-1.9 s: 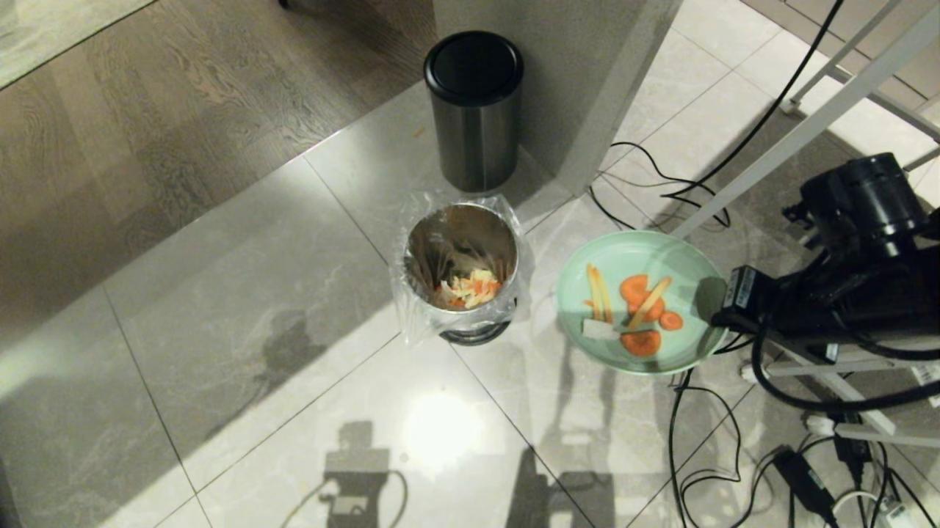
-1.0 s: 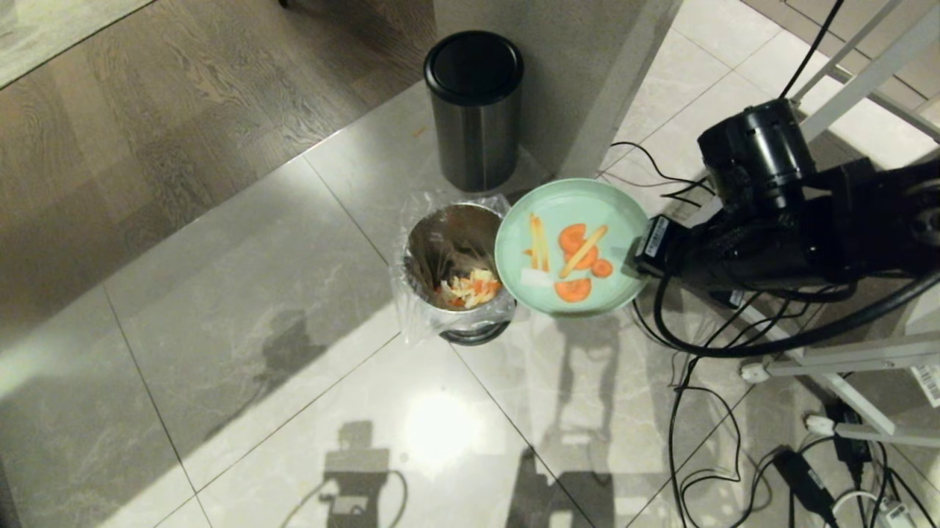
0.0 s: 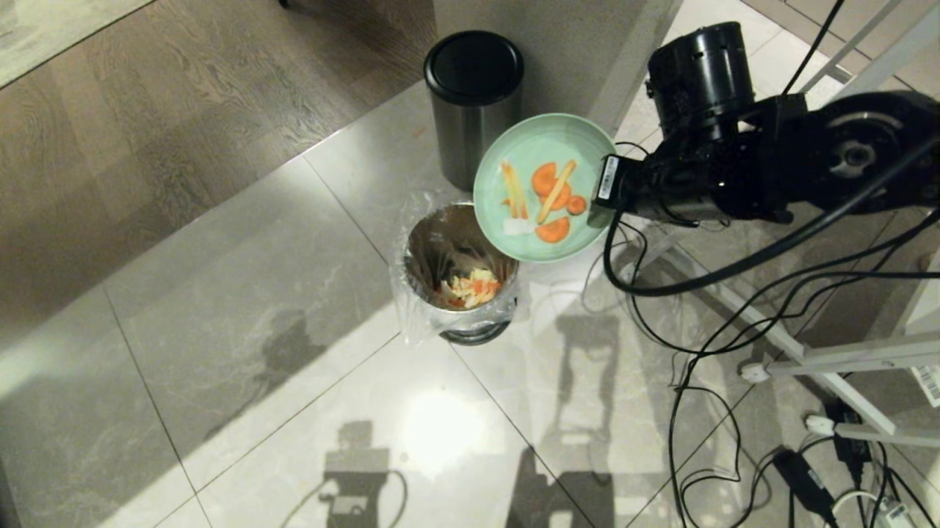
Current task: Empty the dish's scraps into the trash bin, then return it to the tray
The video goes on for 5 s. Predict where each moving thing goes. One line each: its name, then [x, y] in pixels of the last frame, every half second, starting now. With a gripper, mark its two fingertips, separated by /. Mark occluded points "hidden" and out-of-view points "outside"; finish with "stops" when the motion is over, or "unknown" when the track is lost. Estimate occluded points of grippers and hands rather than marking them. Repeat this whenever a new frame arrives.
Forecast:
mint green plate: [546, 188] [525, 167] [505, 151] [492, 140] [478, 122] [453, 119] [436, 125] [428, 136] [411, 149] [417, 158] [426, 162]
large carrot slice: [551, 183] [527, 168] [501, 162] [489, 157] [477, 140] [459, 172] [456, 275] [458, 292] stops
half-round carrot slice: [552, 230] [538, 208] [522, 191] [514, 178] [503, 164] [480, 164] [457, 154] [455, 161] [448, 171] [456, 174] [466, 194]
small carrot slice: [576, 204] [556, 182] [535, 166] [524, 155] [513, 143] [494, 180] [487, 277] [488, 290] stops
long yellow vegetable strip: [555, 192] [532, 176] [506, 179] [493, 182] [485, 163] [469, 191] [466, 281] [468, 293] stops
wide yellow vegetable strip: [514, 191] [494, 176] [474, 165] [462, 156] [447, 141] [426, 148] [418, 164] [416, 178] [410, 193] [419, 201] [433, 219]
white food scrap: [515, 226] [502, 209] [488, 197] [482, 187] [473, 170] [457, 169] [454, 171] [454, 181] [448, 189] [456, 191] [462, 189]
robot's right gripper: [611, 194]/[615, 195] [591, 167]/[595, 168] [562, 137]/[566, 136] [553, 129]/[557, 128] [538, 100]/[542, 98] [515, 98]/[519, 96] [498, 99]/[502, 96] [497, 111]/[501, 108] [477, 108]/[480, 104] [467, 114]/[470, 110] [489, 110]/[491, 106]

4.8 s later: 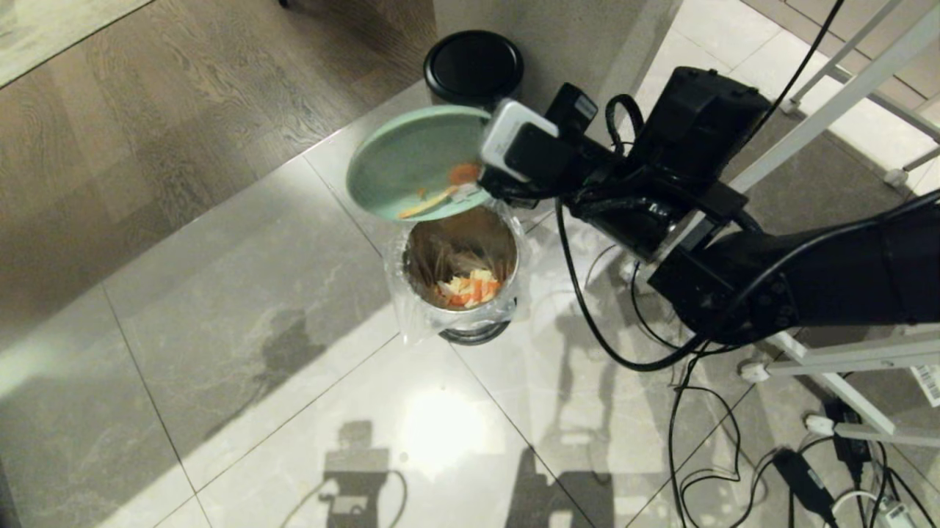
mint green plate: [426, 163] [427, 161] [428, 159] [417, 160] [407, 155] [398, 159] [392, 163] [397, 168] [408, 163] [414, 142] [430, 156]
half-round carrot slice: [464, 175] [470, 224] [476, 273] [477, 286] stops
wide yellow vegetable strip: [427, 204] [441, 241] [455, 278] [458, 287] stops
white food scrap: [464, 191] [460, 185] [455, 180] [443, 172] [434, 162] [425, 161] [418, 160] [429, 184] [451, 236] [466, 279] [466, 279]
robot's right gripper: [481, 114]/[484, 109] [490, 100]/[492, 95] [473, 101]/[475, 96] [465, 95]/[467, 89] [455, 92]/[457, 86] [451, 84]/[453, 77] [444, 91]/[445, 85] [449, 78]/[451, 71] [464, 60]/[466, 53] [469, 63]/[471, 56] [477, 79]/[480, 74]

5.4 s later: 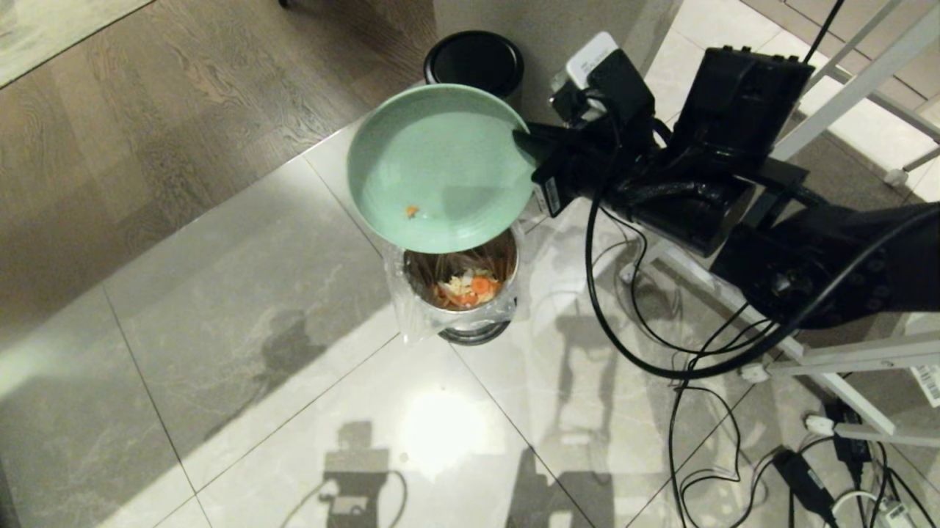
mint green plate: [442, 167] [496, 200] [535, 274] [618, 301] [671, 331] [709, 367] [731, 406] [760, 432] [800, 459] [828, 485] [851, 499]
robot's right gripper: [513, 132]/[516, 129] [568, 194]/[572, 194] [606, 279]/[610, 279] [685, 319]/[689, 319] [760, 348]/[764, 349] [780, 385]/[784, 387] [810, 434]/[815, 435] [843, 458]/[848, 460] [903, 497]/[908, 499] outside outside

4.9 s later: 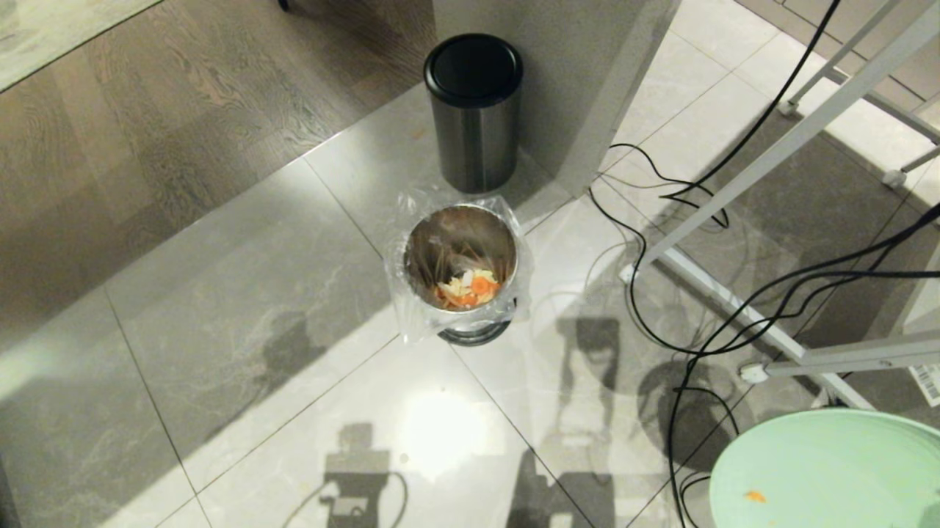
mint green plate: [846, 500] [864, 496] stops
large carrot slice: [458, 292] [458, 292] [458, 292] [458, 292] [464, 292] [505, 295] [547, 297] [570, 298] [586, 299] [602, 299] [605, 299]
half-round carrot slice: [477, 286] [477, 286] [477, 286] [477, 286] [483, 286] [522, 289] [561, 291] [582, 293] [596, 295] [610, 297] [613, 298]
small carrot slice: [488, 290] [488, 290] [488, 290] [488, 290] [493, 291] [532, 295] [571, 298] [592, 301] [605, 304] [619, 306] [621, 307]
long yellow vegetable strip: [468, 293] [468, 293] [468, 293] [468, 293] [474, 294] [516, 297] [557, 300] [579, 302] [594, 303] [608, 305] [611, 305]
wide yellow vegetable strip: [458, 287] [458, 287] [458, 287] [458, 287] [464, 288] [503, 288] [543, 289] [565, 290] [581, 291] [596, 292] [599, 292]
white food scrap: [466, 279] [466, 279] [466, 279] [466, 279] [471, 279] [509, 279] [548, 280] [569, 281] [583, 283] [598, 284] [601, 285]

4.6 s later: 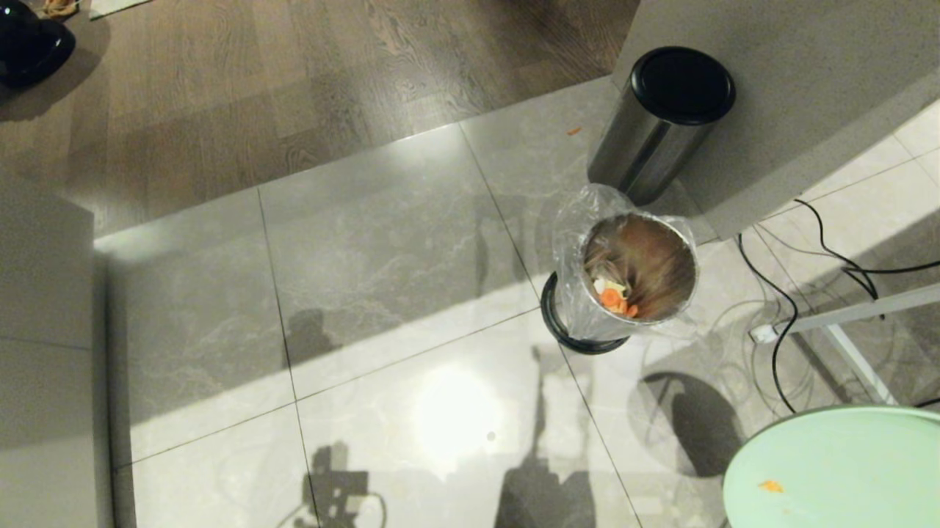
large carrot slice: [605, 299] [605, 299] [605, 299] [597, 305] [587, 314] [580, 320] [576, 325] [574, 328] [571, 351] [568, 373] [568, 395]
half-round carrot slice: [613, 298] [613, 298] [613, 298] [605, 304] [595, 311] [588, 318] [585, 322] [583, 325] [580, 346] [578, 368] [576, 391]
small carrot slice: [621, 307] [621, 307] [621, 307] [613, 311] [604, 318] [596, 324] [592, 328] [591, 333] [587, 353] [584, 374] [582, 397]
long yellow vegetable strip: [611, 305] [611, 305] [611, 305] [603, 311] [593, 318] [586, 325] [582, 329] [580, 333] [577, 355] [575, 375] [573, 397]
wide yellow vegetable strip: [599, 292] [599, 292] [599, 292] [591, 298] [582, 307] [575, 313] [571, 318] [569, 322] [567, 345] [565, 367] [564, 391]
white food scrap: [601, 285] [601, 285] [601, 285] [593, 291] [585, 301] [577, 307] [573, 312] [571, 315] [570, 336] [568, 360] [566, 384]

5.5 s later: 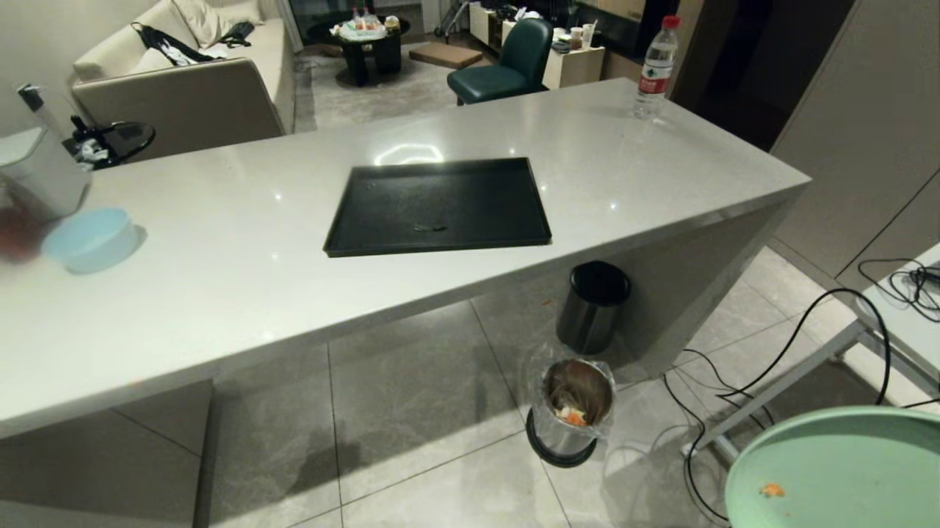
large carrot slice: [570, 421] [568, 442] [568, 455] hidden hidden hidden hidden hidden hidden hidden hidden
half-round carrot slice: [576, 418] [574, 439] [574, 453] hidden hidden hidden hidden hidden hidden hidden hidden
wide yellow vegetable strip: [566, 418] [564, 439] [566, 453] hidden hidden hidden hidden hidden hidden hidden hidden
white food scrap: [567, 412] [566, 437] [567, 450] hidden hidden hidden hidden hidden hidden hidden hidden

